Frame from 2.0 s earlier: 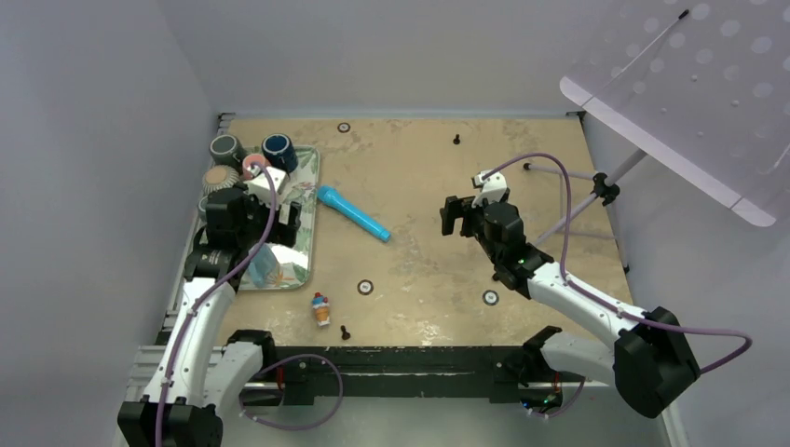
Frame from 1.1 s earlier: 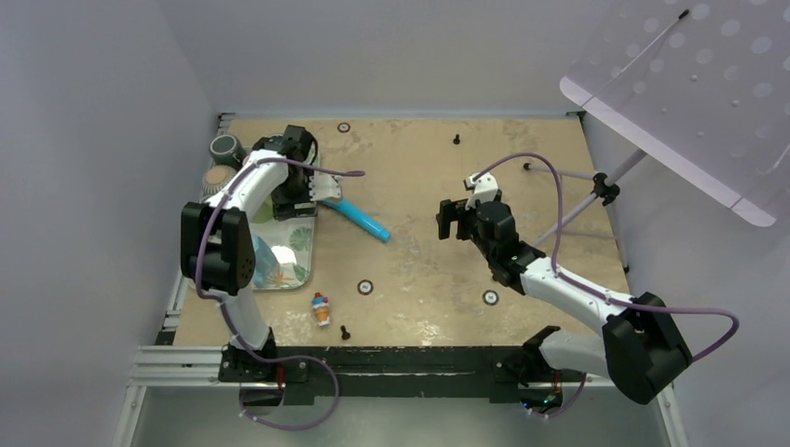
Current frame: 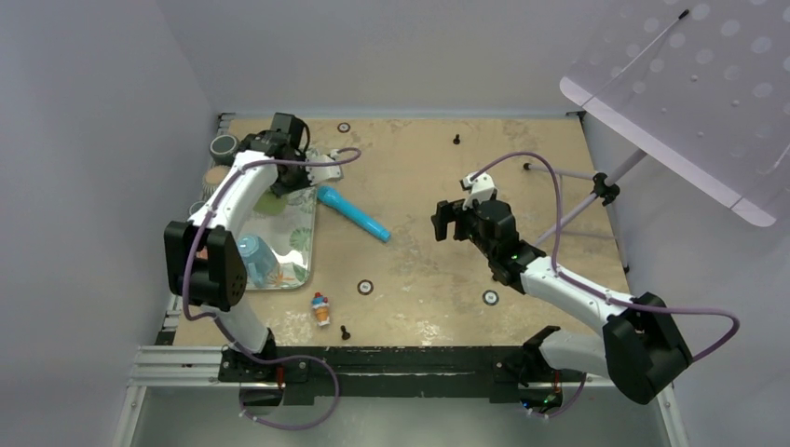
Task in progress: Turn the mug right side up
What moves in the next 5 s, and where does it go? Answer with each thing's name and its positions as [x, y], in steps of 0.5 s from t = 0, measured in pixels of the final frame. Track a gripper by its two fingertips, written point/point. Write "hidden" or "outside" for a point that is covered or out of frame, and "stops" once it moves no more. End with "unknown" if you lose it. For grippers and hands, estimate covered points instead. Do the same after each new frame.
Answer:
light green mug: [269, 200] [296, 183] [318, 187] [364, 186] [454, 183] [459, 188] stops
robot's left gripper: [284, 189]/[284, 192] [308, 162]/[310, 165] [325, 166]/[327, 168] [308, 160]/[333, 184] [270, 217]/[287, 248] [252, 223]/[273, 251] [232, 239]/[256, 263] [263, 267]/[258, 293] [268, 247]/[255, 268] [276, 218]/[270, 239] [272, 242]/[272, 245]
robot's right gripper: [432, 217]/[464, 207] [364, 208]/[381, 191] [332, 198]/[333, 185] [341, 184]/[342, 183] [440, 190]/[442, 189] [445, 195]/[454, 192] [443, 178]/[471, 169] [440, 178]/[469, 168] [434, 181]/[463, 170] [428, 188]/[456, 176] [422, 189]/[450, 176]

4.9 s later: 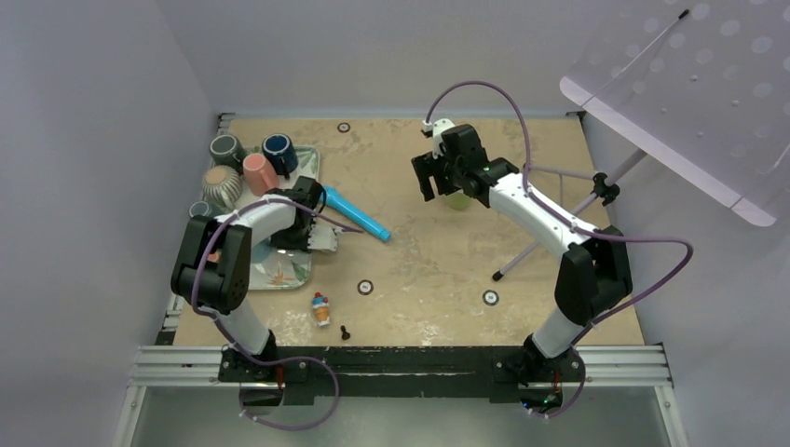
light blue mug: [257, 248] [268, 240] [300, 216] [317, 205] hidden [425, 220] stops
orange-brown mug: [222, 268] [222, 268] [222, 268] [222, 268] [222, 268] [222, 268] hidden [205, 263] [200, 261] [199, 254] [242, 214]
robot's left gripper: [275, 236]/[273, 247] [282, 216]/[283, 221] [321, 171]/[325, 175] [338, 177]/[342, 184] [274, 170]/[304, 201] [238, 238]/[255, 268] [229, 268]/[229, 301] [223, 269]/[213, 300] [231, 253]/[227, 267] [224, 251]/[224, 253] [243, 184]/[244, 186]
robot's right gripper: [423, 189]/[451, 176] [416, 186]/[444, 173] [350, 197]/[367, 174] [332, 217]/[332, 216] [389, 193]/[391, 192] [416, 232]/[418, 230] [408, 230]/[428, 215] [408, 225]/[429, 209] [406, 224]/[427, 208] [407, 224]/[428, 208] [386, 190]/[416, 172]

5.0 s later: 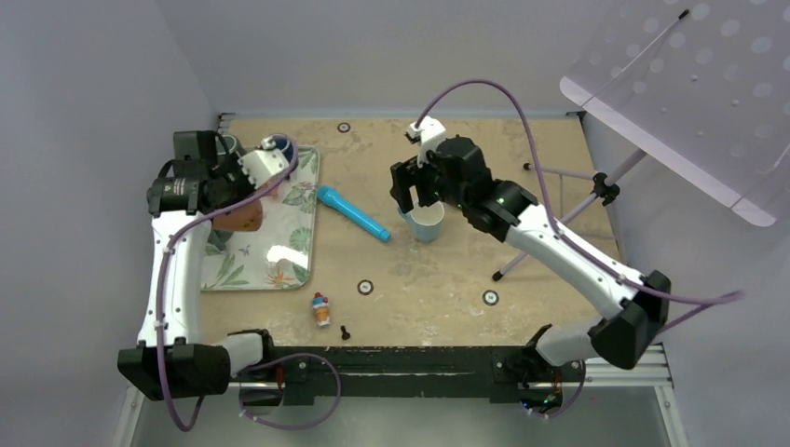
orange-brown mug: [238, 215] [302, 205] [362, 194] [430, 252] [441, 273] stops
gray-blue mug: [214, 230] [215, 229] [215, 228] [215, 228] [215, 228] hidden hidden hidden [210, 213] [201, 225] [259, 195]
robot's left gripper: [239, 189]/[241, 191] [299, 174]/[301, 176] [289, 165]/[317, 194] [245, 200]/[269, 227] [221, 218]/[227, 250] [209, 222]/[202, 253] [226, 226]/[219, 250] [223, 192]/[218, 224] [230, 212]/[227, 230] [230, 224]/[230, 229] [269, 165]/[273, 170]
robot's right gripper: [391, 191]/[420, 174] [321, 225]/[334, 200] [345, 207]/[348, 205] [426, 263]/[429, 261] [424, 285]/[431, 280] [416, 285]/[435, 270] [412, 282]/[432, 267] [409, 277]/[429, 261] [410, 278]/[430, 261] [410, 275]/[430, 258] [368, 217]/[397, 192]

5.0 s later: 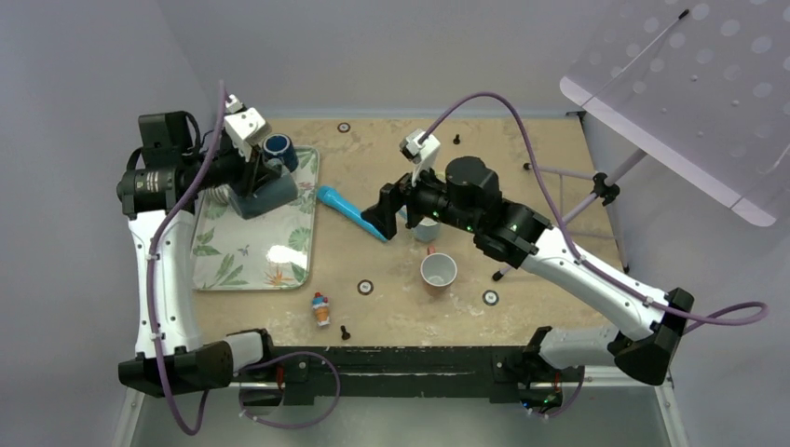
gray-blue mug: [263, 193] [295, 203] [359, 205] [399, 252] [405, 264] [405, 264] [405, 264] [405, 264] [405, 264] hidden [405, 264]
striped round mug: [222, 186] [222, 186] [222, 186] [222, 186] [222, 186] hidden [225, 186] [232, 193] [247, 225] [274, 231] [284, 243]
robot's left gripper: [277, 167]/[281, 171] [311, 175]/[313, 179] [288, 161]/[314, 187] [229, 176]/[263, 189] [215, 189]/[246, 195] [222, 205]/[247, 204] [226, 210]/[231, 210] [219, 204]/[225, 204] [240, 206]/[246, 206] [262, 213]/[268, 212] [274, 213]/[278, 211]
robot's right gripper: [362, 213]/[389, 188] [318, 215]/[326, 198] [355, 212]/[356, 212] [394, 270]/[395, 269] [395, 276]/[398, 272] [392, 273]/[400, 264] [393, 272]/[401, 263] [387, 260]/[402, 245] [340, 235]/[369, 209] [292, 236]/[320, 205] [289, 243]/[313, 214]

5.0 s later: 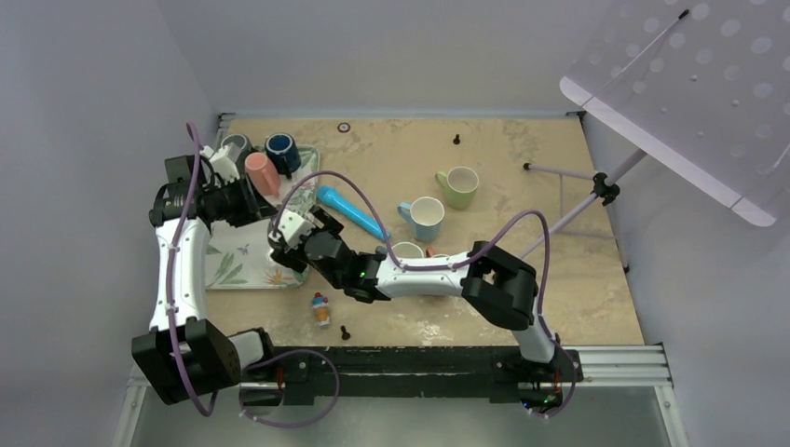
striped round mug: [284, 243] [284, 245] [329, 204] [458, 233] [471, 240] stops
pink mug: [262, 174] [262, 174] [262, 174] [262, 174] [264, 175] [265, 175] [265, 175] [265, 180] [289, 170] [312, 172] [346, 171]
robot's left gripper: [274, 213]/[278, 211] [276, 214]/[281, 213] [230, 180]/[267, 177] [242, 190]/[274, 185] [251, 182]/[281, 180] [256, 183]/[270, 182] [255, 179]/[266, 179] [258, 192]/[262, 192] [280, 186]/[283, 186] [305, 198]/[307, 199] [289, 198]/[311, 211]
robot's right gripper: [289, 243]/[313, 214] [299, 214]/[302, 212] [341, 185]/[347, 180] [481, 226]/[487, 225] [484, 239]/[490, 239] [481, 244]/[490, 243] [473, 235]/[493, 234] [461, 223]/[491, 219] [354, 213]/[381, 197] [310, 184]/[322, 174] [336, 180]/[338, 179]

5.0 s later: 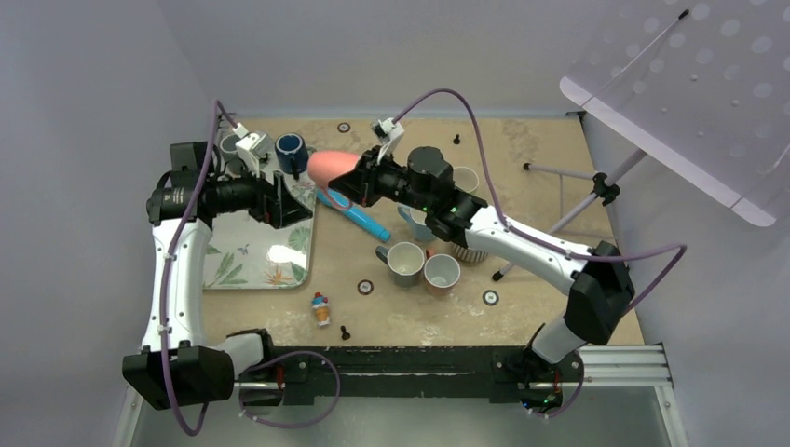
pink mug: [336, 170] [490, 179] [517, 201] [506, 200] stops
dark green mug: [236, 153] hidden [238, 154] [242, 158] [244, 159] hidden hidden [231, 156] [222, 159] [234, 170] [268, 188]
robot's left gripper: [291, 199]/[312, 211] [259, 187]/[290, 193] [247, 178]/[280, 181] [231, 127]/[254, 153] [243, 130]/[243, 160] [259, 139]/[257, 163] [258, 173]/[255, 191] [248, 153]/[240, 173] [246, 168]/[245, 171] [252, 166]/[253, 169] [276, 166]/[278, 169]
robot's right gripper: [332, 181]/[334, 180] [477, 167]/[480, 167] [504, 202]/[506, 202] [492, 205]/[494, 204] [484, 210]/[505, 206] [485, 210]/[507, 205] [483, 209]/[506, 204] [482, 211]/[505, 205] [482, 210]/[505, 204] [478, 201]/[505, 195] [411, 180]/[445, 167]

